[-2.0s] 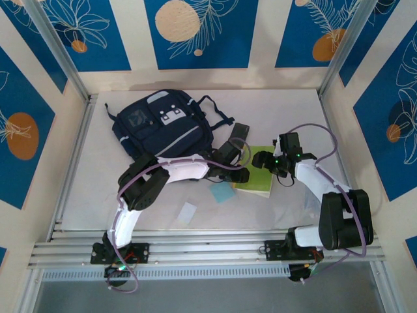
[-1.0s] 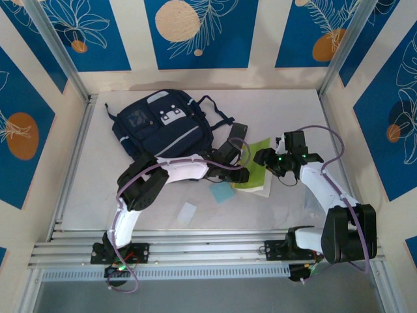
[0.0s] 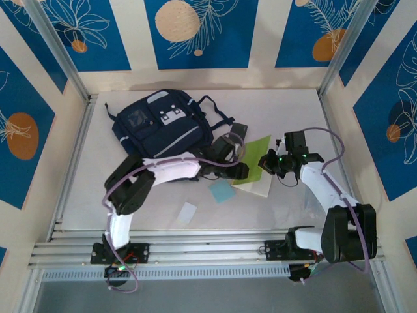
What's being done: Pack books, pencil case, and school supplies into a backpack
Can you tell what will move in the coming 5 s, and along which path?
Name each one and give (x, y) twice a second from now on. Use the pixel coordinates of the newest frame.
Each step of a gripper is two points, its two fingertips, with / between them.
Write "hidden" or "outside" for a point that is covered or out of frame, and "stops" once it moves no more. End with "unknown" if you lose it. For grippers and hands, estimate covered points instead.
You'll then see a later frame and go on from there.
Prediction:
green notebook: (252, 167) (234, 157) (215, 147) (210, 143) (207, 140) (204, 138) (201, 133) (199, 128) (226, 123) (249, 135) (253, 141)
left gripper: (248, 174)/(248, 170) (220, 160)/(219, 154) (192, 146)/(191, 138) (191, 144)/(189, 137) (195, 144)/(193, 139) (199, 145)/(198, 141) (198, 142)/(196, 139) (197, 140)/(195, 136) (201, 151)/(199, 137) (191, 168)/(184, 151) (186, 164)/(186, 160)
right gripper: (260, 166)/(259, 162) (238, 156)/(238, 152) (217, 147)/(217, 141) (221, 149)/(218, 139) (231, 155)/(225, 140) (241, 160)/(231, 140) (227, 157)/(221, 142) (212, 154)/(210, 143) (236, 143)/(235, 138) (257, 153)/(257, 148) (261, 158)/(261, 153)

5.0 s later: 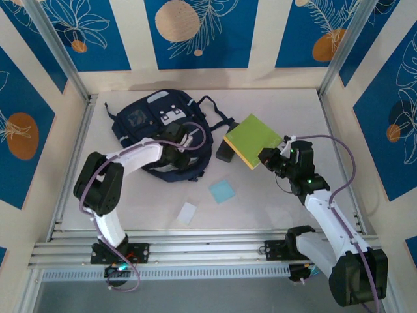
navy blue backpack: (166, 133) (168, 132) (173, 132) (177, 132) (178, 132) (178, 132) (177, 132) (178, 131) (181, 130) (181, 130) (177, 129)
black pencil case: (232, 143) (232, 143) (237, 138) (242, 133) (242, 133) (242, 133) (242, 133) (243, 132) (245, 130) stops
left gripper: (186, 164)/(186, 160) (186, 147)/(186, 143) (190, 138)/(190, 134) (194, 128)/(194, 124) (193, 129)/(193, 126) (185, 136)/(186, 132) (168, 150)/(168, 146) (158, 157)/(157, 153) stops
right gripper: (261, 158)/(261, 153) (261, 160)/(261, 155) (227, 151)/(228, 146) (194, 143)/(196, 137) (207, 142)/(204, 131) (213, 147)/(208, 135) (208, 163)/(206, 155) (197, 173)/(197, 167) (176, 175)/(176, 169) (161, 173)/(161, 167) (157, 166)/(156, 161)

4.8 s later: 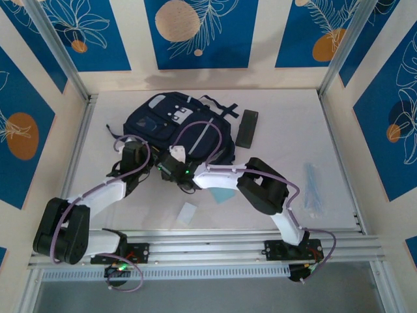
left gripper: (158, 153)/(156, 149) (156, 154)/(154, 151) (158, 155)/(155, 151) (159, 156)/(156, 152) (160, 156)/(158, 152) (165, 144)/(162, 140) (166, 158)/(165, 150) (171, 165)/(170, 158) (173, 161)/(171, 156) (166, 156)/(164, 151) (164, 142)/(162, 136)
right gripper: (158, 168)/(157, 162) (156, 162)/(155, 158) (162, 175)/(160, 160) (179, 175)/(178, 163) (197, 174)/(196, 166) (203, 171)/(203, 165) (189, 169)/(188, 163) (183, 173)/(182, 166) (205, 170)/(204, 164) (220, 162)/(219, 156) (198, 159)/(197, 153)

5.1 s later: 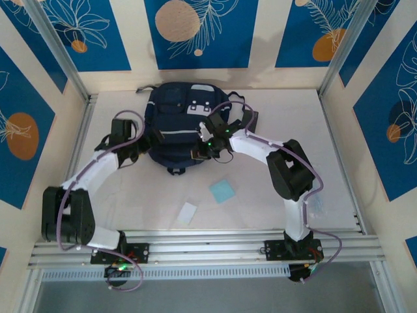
left gripper: (164, 139)/(162, 134) (169, 151)/(166, 146) (167, 159)/(164, 155) (166, 162)/(164, 157) (158, 168)/(156, 164) (157, 171)/(155, 167) (165, 163)/(162, 158) (171, 155)/(168, 150) (169, 147)/(166, 142) (162, 140)/(160, 135) (166, 145)/(164, 138)
right gripper: (193, 158)/(192, 152) (180, 159)/(179, 152) (192, 166)/(190, 160) (218, 150)/(216, 145) (224, 138)/(222, 133) (225, 136)/(223, 132) (214, 139)/(213, 133) (209, 143)/(209, 137) (204, 142)/(204, 136) (198, 138)/(199, 131) (200, 140)/(199, 133)

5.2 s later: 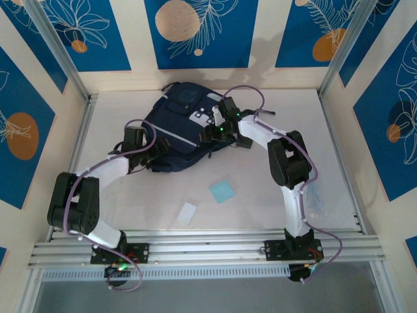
left gripper: (168, 148)/(166, 140) (170, 147)/(168, 140) (171, 147)/(168, 139) (165, 142)/(163, 135) (160, 138)/(158, 132) (160, 128)/(157, 122) (164, 150)/(168, 135) (165, 153)/(172, 138) (174, 150)/(174, 140) (185, 156)/(185, 149) (185, 156)/(185, 150)
right gripper: (201, 142)/(200, 135) (192, 154)/(191, 147) (195, 143)/(194, 135) (190, 148)/(188, 140) (184, 153)/(181, 145) (180, 155)/(177, 148) (172, 155)/(170, 146) (174, 164)/(171, 155) (200, 152)/(198, 143) (217, 156)/(206, 143) (217, 155)/(206, 141)

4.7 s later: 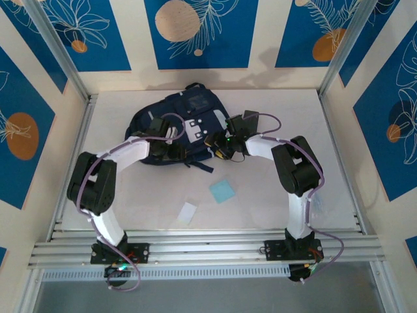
navy blue backpack: (180, 127) (180, 125) (182, 122) (183, 121) (184, 121) (184, 120) (185, 124) stops
left gripper: (186, 156)/(186, 149) (185, 156)/(185, 151) (190, 155)/(190, 149) (189, 153)/(189, 148) (187, 153)/(187, 148) (188, 146)/(188, 141) (186, 150)/(187, 145) (183, 154)/(184, 148) (179, 154)/(180, 149) (178, 153)/(180, 148) (181, 152)/(183, 147)
right gripper: (217, 156)/(205, 142) (218, 154)/(206, 140) (220, 153)/(208, 138) (220, 153)/(208, 138) (222, 154)/(210, 140) (222, 158)/(207, 144) (212, 160)/(198, 148) (207, 157)/(200, 148) (210, 147)/(209, 141) (212, 142)/(210, 136) (207, 148)/(203, 140)

